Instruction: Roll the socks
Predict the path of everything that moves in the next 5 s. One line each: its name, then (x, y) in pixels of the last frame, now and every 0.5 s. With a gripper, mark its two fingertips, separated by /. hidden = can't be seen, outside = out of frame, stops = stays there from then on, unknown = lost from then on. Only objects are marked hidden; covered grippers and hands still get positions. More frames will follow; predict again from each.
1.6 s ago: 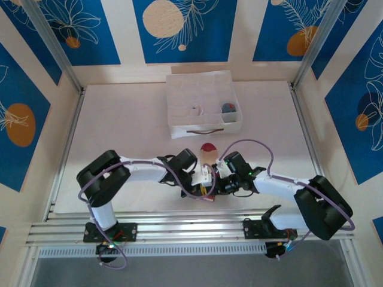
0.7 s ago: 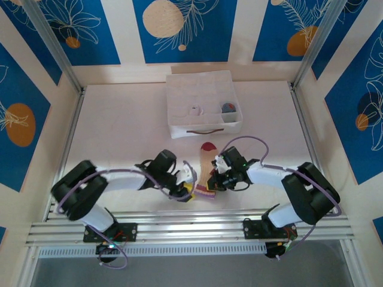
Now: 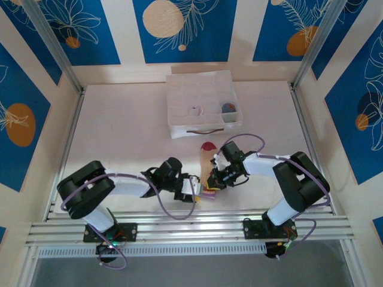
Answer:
robot's left gripper: (201, 186)/(200, 198) (204, 190)/(204, 190) (205, 184)/(205, 184) (205, 184)/(205, 184) (202, 180)/(202, 180) (198, 178)/(199, 181) (193, 183)/(193, 192) (197, 185)/(197, 186) (205, 188)/(205, 188) (206, 184)/(206, 184) (206, 180)/(207, 182)
robot's right gripper: (208, 188)/(208, 188) (206, 182)/(212, 183) (207, 184)/(214, 186) (211, 177)/(219, 177) (203, 181)/(210, 181) (204, 182)/(205, 182) (202, 183)/(203, 183) (201, 183)/(203, 183) (214, 181)/(221, 182) (210, 180)/(216, 181) (214, 179)/(215, 179)

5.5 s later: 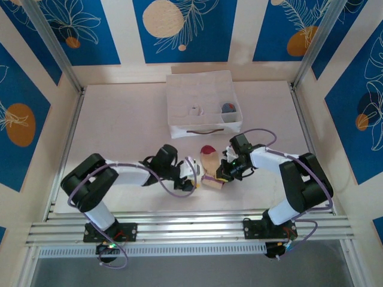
robot's left gripper: (199, 175)/(199, 185) (209, 171)/(208, 183) (209, 182)/(209, 182) (208, 179)/(208, 179) (208, 174)/(208, 174) (205, 173)/(206, 175) (204, 175)/(205, 184) (206, 176)/(206, 184) (207, 180)/(207, 180) (205, 176)/(205, 176) (202, 174)/(203, 176)
robot's right gripper: (217, 179)/(218, 179) (215, 179)/(215, 179) (211, 178)/(217, 179) (212, 166)/(220, 168) (207, 170)/(214, 171) (210, 172)/(211, 172) (209, 173)/(210, 173) (209, 173)/(210, 174) (211, 168)/(219, 170) (205, 171)/(212, 173) (208, 171)/(209, 172)

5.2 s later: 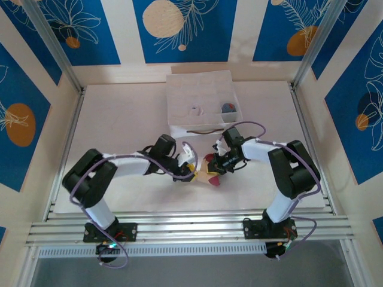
robot's left gripper: (196, 172)/(197, 176) (203, 173)/(202, 185) (205, 178)/(205, 179) (207, 175)/(207, 176) (203, 172)/(204, 174) (196, 170)/(197, 177) (202, 171)/(201, 181) (204, 177)/(204, 177) (204, 167)/(204, 167) (199, 166)/(200, 172) (199, 168)/(199, 182)
robot's right gripper: (208, 173)/(209, 173) (207, 174)/(208, 174) (206, 171)/(213, 172) (208, 170)/(216, 172) (209, 168)/(210, 169) (207, 170)/(208, 170) (204, 171)/(205, 171) (204, 167)/(212, 168) (205, 163)/(212, 164) (204, 164)/(206, 164) (204, 164)/(205, 165)

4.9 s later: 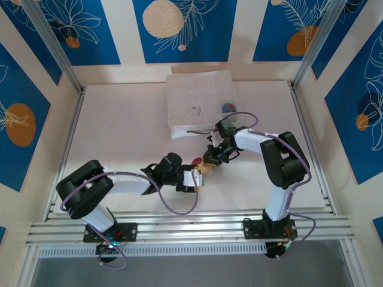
beige sock with red toe and purple cuff: (203, 167) (201, 167) (200, 168) (198, 168) (195, 171) (193, 169) (189, 168) (187, 169) (188, 161) (190, 153) (190, 152)
robot's left gripper: (200, 172)/(200, 185) (201, 171)/(201, 173) (198, 172)/(199, 174) (193, 169)/(193, 170) (194, 169)/(194, 169) (194, 168)/(194, 168) (188, 167)/(190, 167) (183, 167)/(186, 169) (178, 157)/(181, 164) (185, 153)/(187, 162) (189, 149)/(188, 159)
robot's right gripper: (204, 164)/(205, 165) (204, 165)/(206, 165) (205, 164)/(214, 165) (202, 159)/(212, 153) (199, 176)/(203, 162) (197, 176)/(196, 162) (193, 168)/(193, 167) (191, 177)/(191, 174) (196, 168)/(197, 167) (190, 150)/(191, 148) (189, 150)/(189, 149)

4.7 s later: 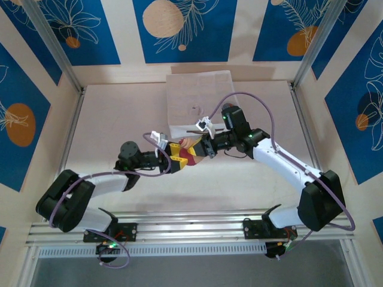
beige sock with red toe and purple cuff: (190, 151) (190, 152) (191, 154) (195, 132) (204, 98) (208, 98) (211, 103) (212, 106) (210, 107) stops
robot's left gripper: (186, 151)/(187, 160) (190, 150)/(188, 159) (189, 158)/(189, 158) (191, 142)/(191, 142) (200, 96)/(200, 96) (208, 102)/(208, 102) (213, 104)/(213, 104) (212, 108)/(213, 109) (208, 112)/(209, 112) (203, 110)/(204, 111) (203, 111)/(203, 111)
robot's right gripper: (189, 150)/(190, 149) (188, 152)/(189, 150) (189, 154)/(189, 153) (197, 142)/(200, 135) (230, 107)/(241, 109) (234, 115)/(244, 118) (234, 118)/(242, 120) stops

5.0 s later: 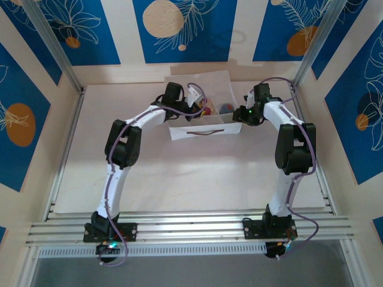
robot's left gripper: (203, 111)/(203, 111) (203, 109)/(203, 110) (206, 114)/(206, 114) (211, 105)/(211, 105) (210, 110)/(210, 110) (207, 112)/(207, 112) (207, 112)/(207, 112) (204, 112)/(204, 112) (206, 115)/(207, 115) (203, 101)/(211, 115) (185, 81)/(198, 96)
robot's right gripper: (235, 119)/(241, 121) (234, 119)/(241, 121) (234, 119)/(241, 121) (233, 119)/(240, 121) (233, 119)/(240, 121) (233, 119)/(240, 121) (233, 119)/(240, 121) (233, 119)/(240, 121) (233, 119)/(239, 121) (232, 113)/(241, 115) (240, 109)/(252, 111)

